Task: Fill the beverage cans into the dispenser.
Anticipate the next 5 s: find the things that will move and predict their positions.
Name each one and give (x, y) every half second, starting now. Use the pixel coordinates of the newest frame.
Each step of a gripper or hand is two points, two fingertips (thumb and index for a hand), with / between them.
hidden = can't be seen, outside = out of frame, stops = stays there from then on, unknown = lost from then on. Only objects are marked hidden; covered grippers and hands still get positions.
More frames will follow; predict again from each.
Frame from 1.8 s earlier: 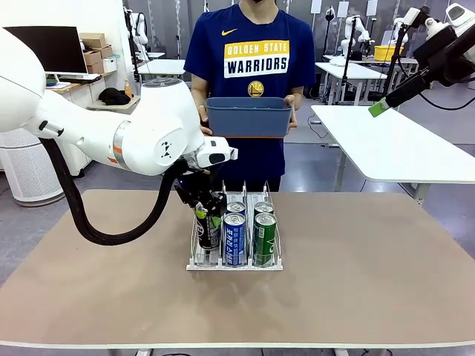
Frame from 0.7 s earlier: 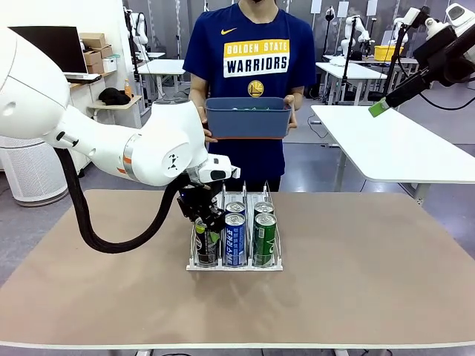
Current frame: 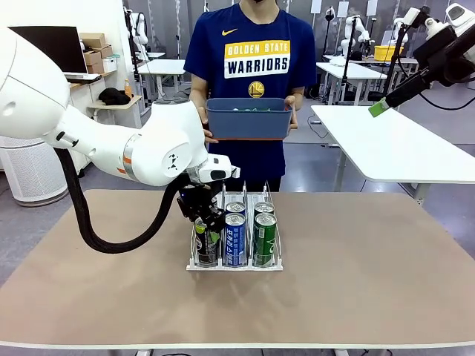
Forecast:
left gripper: (215, 241)/(202, 231) (215, 236)/(202, 226) (215, 232)/(203, 222) (215, 228)/(203, 218) (215, 228)/(203, 218) (215, 228)/(203, 218) (214, 226)/(203, 216) (201, 205)/(192, 196) (146, 150)/(144, 143) (102, 107)/(107, 102) (102, 113)/(107, 108)

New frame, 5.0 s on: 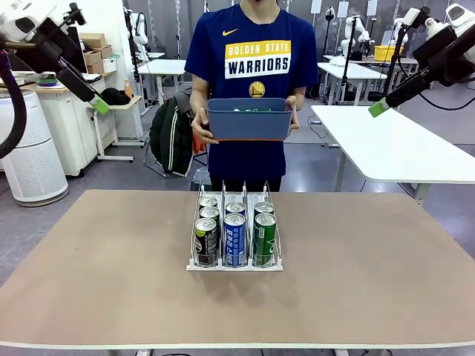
blue Pocari Sweat can: hidden hidden hidden hidden hidden hidden (224, 91) (185, 88) (169, 122) (173, 124) (168, 120)
blue-grey plastic bin: (249, 119) (249, 119) (249, 119) (248, 119) (245, 119) (245, 118) (245, 118) (241, 115) (229, 111) (235, 118) (239, 111)
left gripper: (102, 113)/(107, 108) (108, 118)/(112, 113) stops
hand on the left: (206, 123)/(213, 136) (206, 123)/(212, 136) (212, 97)/(219, 97) (223, 99)/(232, 96) (230, 112)/(242, 111) (235, 107)/(239, 111) (228, 87)/(222, 98) (198, 89)/(186, 104) (186, 124)/(171, 139) (189, 124)/(174, 140) (185, 121)/(171, 137)
hand on the right: (286, 103)/(291, 127) (285, 103)/(289, 127) (286, 101)/(291, 126) (284, 101)/(289, 125) (282, 100)/(287, 124) (281, 100)/(286, 124) (282, 101)/(286, 125) (279, 98)/(283, 123) (267, 96)/(270, 122) (271, 99)/(277, 124) (277, 92)/(282, 119)

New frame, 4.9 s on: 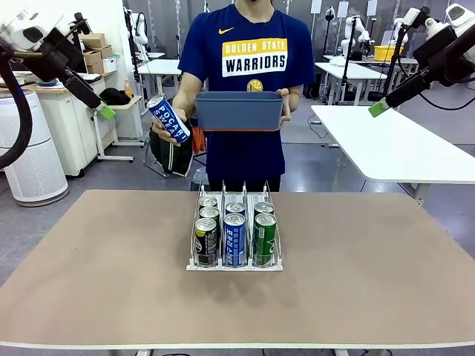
blue Pocari Sweat can: (168, 119) (168, 122) (165, 124) (162, 127) stops
left gripper: (110, 119)/(114, 114) (116, 111)/(122, 106) (129, 107)/(136, 102) (149, 110)/(156, 105) (159, 115)/(164, 110) (160, 118)/(165, 113) (159, 121)/(164, 115) stops
hand on the left: (186, 121)/(171, 136) (185, 123)/(170, 138) (182, 124)/(167, 140) (179, 127)/(164, 143) (180, 127)/(164, 142) (179, 124)/(164, 140) (178, 124)/(162, 139) (179, 124)/(162, 143) stops

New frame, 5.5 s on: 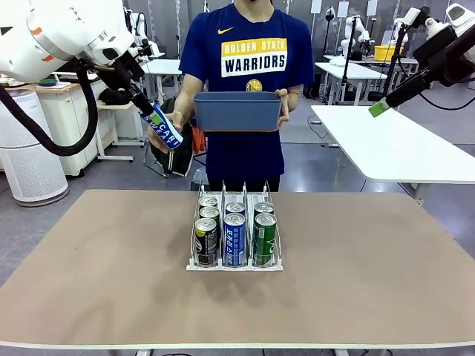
blue Pocari Sweat can: (161, 126) (161, 126) (160, 127) (151, 137) (139, 151) (133, 174) (132, 176) (155, 181) (184, 188) (214, 195) (235, 205)
blue-grey plastic bin: (237, 111) (237, 112) (237, 112) (230, 112) (224, 113) (229, 118) (234, 118) stops
left gripper: (158, 122)/(163, 116) (158, 123)/(163, 117) (157, 124)/(163, 118) (145, 134)/(153, 128) (131, 147)/(141, 141) (120, 168)/(134, 159) (118, 170)/(132, 161) (144, 177)/(156, 167) (176, 186)/(187, 175) (208, 196)/(217, 183) (230, 208)/(237, 195)
hand on the left: (180, 129)/(163, 146) (179, 128)/(162, 146) (178, 127)/(161, 146) (181, 115)/(177, 129) (182, 107)/(189, 116) (186, 112)/(193, 121) (191, 112)/(201, 122) stops
hand on the right: (275, 93)/(280, 119) (275, 93)/(279, 119) (275, 93)/(279, 119) (268, 93)/(272, 120) (263, 95)/(266, 121) (267, 102)/(270, 128) (273, 100)/(276, 126) stops

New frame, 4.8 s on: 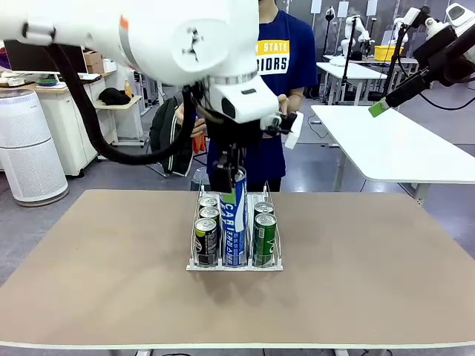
blue Pocari Sweat can: (233, 200) (237, 213) (236, 216) (236, 226) (236, 234) (235, 232) (232, 231) (232, 231) (238, 236) stops
blue Pocari Sweat can: (235, 240) (235, 240) (235, 240) hidden hidden hidden (235, 226) stops
left gripper: (228, 202)/(236, 190) (234, 216)/(238, 202) (232, 218)/(238, 205) (237, 228)/(236, 215) (241, 236)/(234, 222) (238, 235)/(232, 221) (235, 235)/(229, 221) (237, 234)/(229, 220) (243, 239)/(234, 225) (243, 240)/(235, 226) (244, 240)/(234, 221)
hand on the left: (193, 113)/(204, 122) (193, 113)/(204, 122) (193, 113)/(204, 122) (193, 113)/(204, 122) (194, 113)/(204, 122) (197, 112)/(206, 123) (200, 110)/(207, 123) (202, 110)/(208, 123) stops

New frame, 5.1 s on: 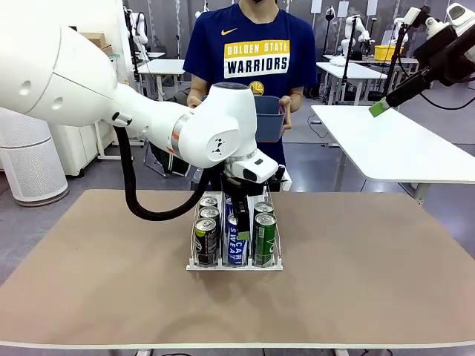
green soda can: hidden hidden hidden hidden hidden hidden hidden (264, 100) (264, 100) (267, 89) (274, 79)
left gripper: (244, 240)/(234, 220) (244, 225)/(234, 207) (245, 220)/(235, 202) (246, 221)/(235, 203) (237, 205)/(229, 189) (191, 172)/(189, 160) (126, 137)/(130, 129) (98, 118)/(104, 113) stops
hand on the left: (204, 109)/(209, 123) (203, 108)/(208, 122) (203, 107)/(208, 121) (203, 107)/(208, 121) (206, 105)/(210, 123) (211, 105)/(214, 125) stops
hand on the right: (280, 102)/(283, 128) (278, 101)/(282, 126) (278, 99)/(282, 124) (278, 99)/(282, 124) (279, 94)/(289, 107) (272, 97)/(275, 104) (270, 108)/(267, 112) (271, 93)/(267, 104) (271, 80)/(266, 95) (280, 73)/(271, 87) (290, 65)/(278, 76)

